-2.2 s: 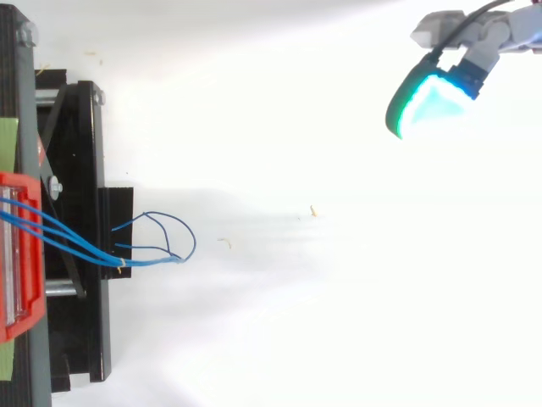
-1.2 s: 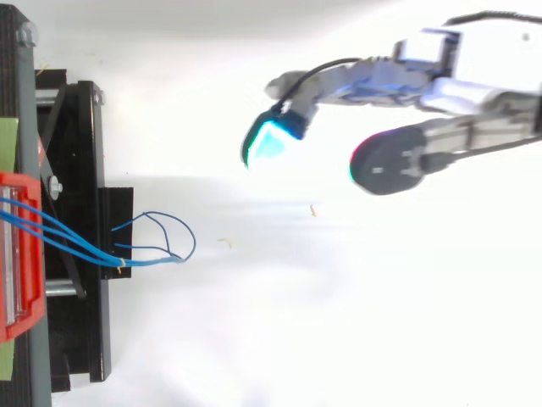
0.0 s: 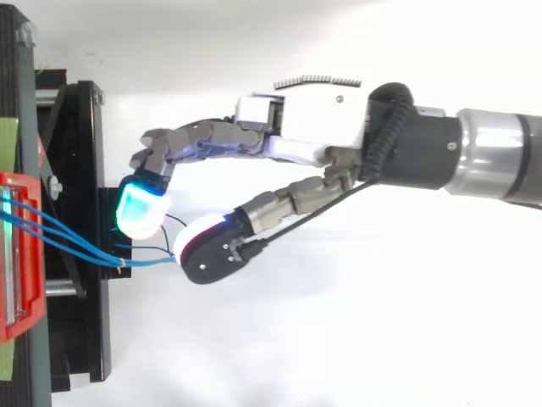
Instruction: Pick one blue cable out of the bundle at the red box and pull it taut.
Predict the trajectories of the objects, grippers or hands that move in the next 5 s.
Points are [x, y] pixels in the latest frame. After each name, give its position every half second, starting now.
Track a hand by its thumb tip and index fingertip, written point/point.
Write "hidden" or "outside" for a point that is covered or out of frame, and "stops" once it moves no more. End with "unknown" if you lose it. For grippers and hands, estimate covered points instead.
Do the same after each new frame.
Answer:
blue cable: [119, 259] [119, 259] [119, 259] [119, 259] [119, 259] [119, 260] [119, 261] [121, 258] [124, 254] [125, 246] [125, 239]
blue cable: [110, 259] [110, 259] [110, 259] [110, 259] [110, 259] [110, 259] [111, 260] [113, 257] [115, 253] [118, 246] [119, 239]
blue cable: [107, 264] [107, 264] [107, 264] [107, 264] [107, 264] [107, 264] [107, 264] [110, 262] [112, 259] [114, 253] [116, 246]
robot hand: [180, 255]/[136, 232] [146, 260]/[110, 242] [141, 281]/[115, 259] [135, 289]/[106, 269] [130, 295]/[100, 278] [127, 291]/[101, 284] [127, 293]/[103, 287] [128, 292]/[108, 286] [128, 290]/[114, 284] [123, 278]/[121, 278] [112, 259]/[123, 271]

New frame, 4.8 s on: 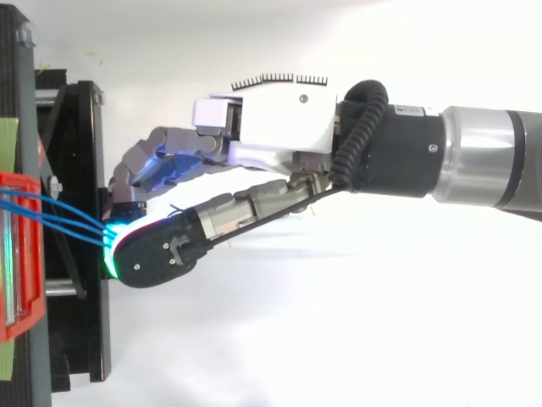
blue cable: [125, 239] [125, 239] [128, 226] [132, 216] [134, 213] [137, 205] [140, 197] [143, 192] [145, 186] [147, 183] [148, 180]
blue cable: [119, 239] [119, 240] [121, 228] [123, 217] [126, 215] [128, 208] [131, 201] [133, 199] [134, 195] [134, 191] [134, 189]
blue cable: [115, 247] [116, 246] [119, 234] [122, 224] [124, 224] [126, 220] [128, 213] [130, 210] [131, 207] stops
robot hand: [114, 259]/[127, 271] [108, 259]/[117, 270] [109, 249]/[112, 255] [115, 236]/[119, 243] [137, 241]/[141, 242] [142, 236]/[148, 237] [152, 230]/[158, 230] [167, 226]/[171, 225] [175, 222]/[179, 220] [179, 219]/[180, 217] [183, 222]/[178, 217]

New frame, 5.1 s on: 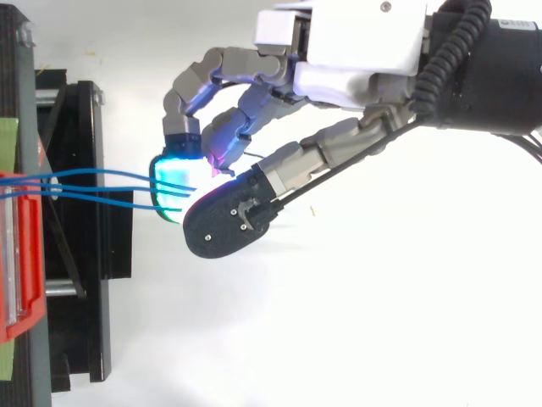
blue cable: [148, 180] [149, 179] [149, 179] [149, 181] [149, 184] [149, 185] [149, 186] [150, 187] [153, 189] [155, 189] [160, 187]
blue cable: [134, 189] [134, 189] [130, 187] [126, 185] [123, 187] stops
blue cable: [131, 205] [131, 213] [130, 203] [130, 191] [130, 194] [130, 199] [127, 209] [114, 230] [99, 253] [105, 254] [109, 250]
robot hand: [184, 223]/[178, 217] [199, 240]/[178, 219] [192, 231]/[175, 218] [178, 217]/[173, 218] [177, 220]/[173, 221] [184, 229]/[173, 223] [196, 243]/[174, 225] [200, 251]/[174, 225] [184, 235]/[174, 226] [176, 226]/[175, 226] [194, 219]/[195, 224]

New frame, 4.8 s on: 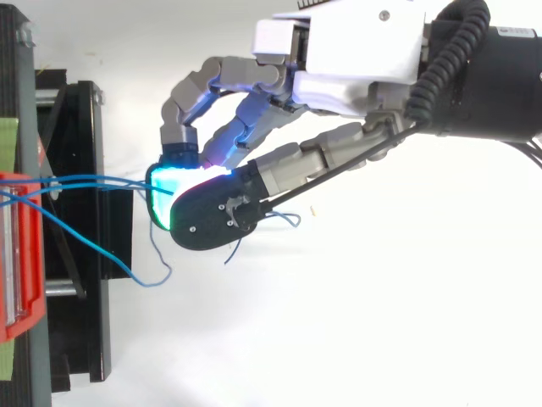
blue cable: [156, 189] [168, 184] [179, 179] [187, 175] stops
blue cable: [122, 187] [122, 195] [122, 202] [124, 204] [129, 198] [127, 199] [125, 200] [126, 203] [124, 198] stops
blue cable: [108, 255] [109, 240] [110, 225] [110, 216] stops
robot hand: [171, 220]/[175, 226] [239, 217]/[234, 222] [308, 214]/[292, 218] [352, 215]/[327, 216] [359, 219]/[326, 217] stops

